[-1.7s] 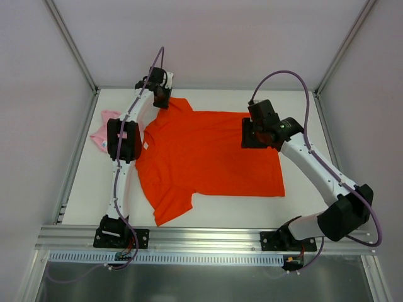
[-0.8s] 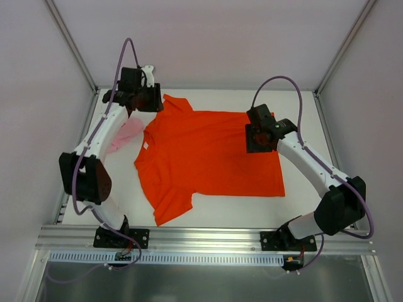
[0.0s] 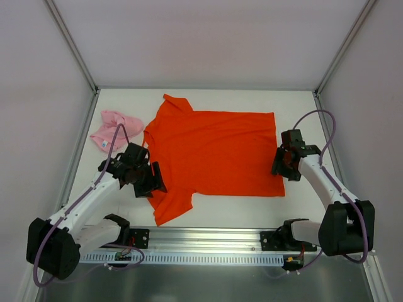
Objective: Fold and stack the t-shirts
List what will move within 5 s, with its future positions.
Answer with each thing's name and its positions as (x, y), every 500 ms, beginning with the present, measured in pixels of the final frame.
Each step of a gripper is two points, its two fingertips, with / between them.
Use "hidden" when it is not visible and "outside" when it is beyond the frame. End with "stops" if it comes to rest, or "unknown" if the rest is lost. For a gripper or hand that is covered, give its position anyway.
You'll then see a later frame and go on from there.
robot's left gripper: (153, 195)/(166, 191) (146, 214)/(159, 208) (150, 224)/(165, 219) (153, 217)/(165, 211) (153, 220)/(165, 216) (168, 213)/(169, 212) (166, 216)/(167, 216) (164, 218)/(165, 218) (162, 219)/(163, 218) (157, 213)/(158, 213) (152, 206)/(153, 205)
robot's right gripper: (276, 175)/(288, 179) (274, 176)/(287, 180) (277, 175)/(289, 181) (278, 175)/(290, 181) (284, 176)/(296, 182) (282, 182)/(295, 189) (282, 187)/(294, 195) (280, 191)/(291, 199) (284, 193)/(284, 193) stops

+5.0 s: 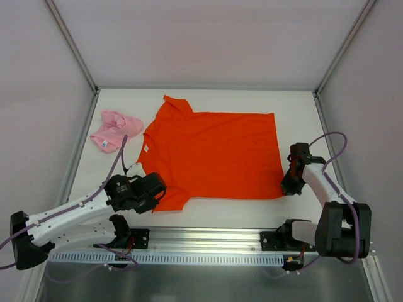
orange t-shirt: (205, 156) (207, 155) (208, 154) (208, 150) (207, 147) (207, 144) stops
robot's left gripper: (152, 206)/(153, 205) (153, 199)/(154, 199) (157, 190)/(158, 190) (155, 176)/(156, 176) (156, 163)/(157, 163) (156, 154)/(157, 154) (158, 148)/(159, 147) (161, 141)/(162, 141) (161, 141)/(162, 141) (162, 138)/(163, 138) (162, 137)/(163, 137)
robot's right gripper: (285, 193)/(285, 193) (285, 190)/(285, 190) (284, 190)/(284, 190) (284, 183)/(284, 183) (284, 175)/(284, 175) (283, 170)/(283, 170) (282, 166)/(282, 166) (280, 165)/(280, 165) (280, 163)/(280, 163) (280, 163)/(280, 163) (279, 159)/(279, 159)

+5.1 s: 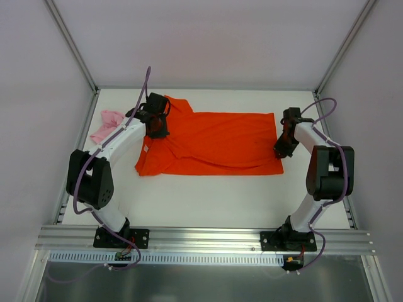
robot's left gripper: (163, 136)/(164, 136) (164, 135)/(165, 135) (164, 137)/(165, 137) (165, 136)/(166, 136) (164, 131)/(169, 130) (162, 135)/(167, 134) (160, 148)/(165, 147) (159, 152)/(165, 152) stops
robot's right gripper: (278, 158)/(278, 158) (277, 158)/(277, 158) (281, 161)/(281, 161) (274, 156)/(278, 160) (276, 136)/(285, 143) (253, 144)/(259, 143) (227, 159)/(232, 155) (224, 162)/(229, 158) (225, 162)/(225, 161) (224, 154)/(225, 154) (224, 151)/(226, 150)

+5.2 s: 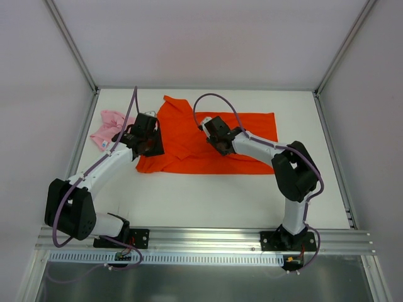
robot's left gripper: (158, 152)/(163, 151) (157, 154)/(163, 153) (163, 163)/(168, 162) (164, 163)/(168, 162) (164, 163)/(168, 162) (163, 165)/(167, 164) (158, 154)/(163, 153) (146, 149)/(153, 148) (149, 154)/(154, 153) (149, 158)/(153, 158) (150, 158)/(151, 158)
robot's right gripper: (224, 149)/(227, 146) (241, 133)/(247, 131) (263, 154)/(270, 155) (265, 160)/(271, 162) (266, 157)/(272, 160) (266, 153)/(271, 155) (270, 140)/(275, 143) (277, 137)/(284, 140) (277, 157)/(284, 160) (274, 160)/(281, 163) (269, 166)/(276, 168)

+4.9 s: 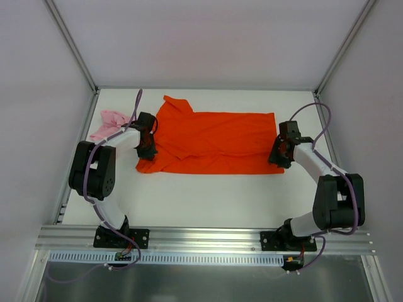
robot's left gripper: (150, 159)/(151, 159) (151, 147)/(151, 147) (151, 147)/(151, 147) (145, 146)/(151, 145) (134, 123)/(149, 120) (135, 178)/(151, 170) (133, 177)/(146, 168) (134, 172)/(145, 164) (136, 167)/(143, 161) (140, 163)/(141, 162) (139, 165)/(140, 164)
robot's right gripper: (271, 163)/(277, 166) (268, 168)/(274, 170) (268, 169)/(275, 171) (269, 169)/(275, 171) (267, 146)/(283, 150) (277, 161)/(294, 168) (278, 161)/(294, 169) (278, 163)/(294, 171) (277, 164)/(292, 171) (276, 165)/(291, 172) (276, 172)/(285, 177)

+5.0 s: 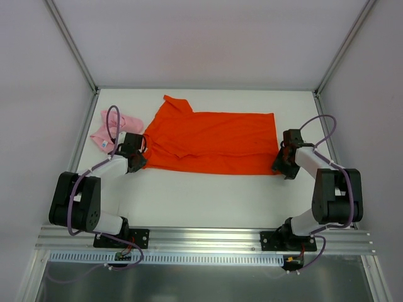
orange t-shirt: (208, 140) (207, 143) (206, 147) (207, 158) (208, 164) stops
robot's left gripper: (139, 165)/(140, 164) (138, 168)/(139, 167) (137, 176)/(138, 175) (136, 190)/(137, 189) (136, 195)/(137, 194) (132, 199)/(143, 190) (126, 161)/(139, 152) (147, 123)/(159, 119) (152, 103)/(162, 101) (159, 108)/(167, 106) (159, 115)/(168, 113)
robot's right gripper: (276, 172)/(285, 177) (279, 171)/(279, 171) (280, 176)/(280, 176) (282, 190)/(282, 190) (282, 197)/(283, 198) (280, 188)/(293, 197) (285, 166)/(304, 177) (278, 141)/(294, 146) (267, 133)/(281, 137) stops

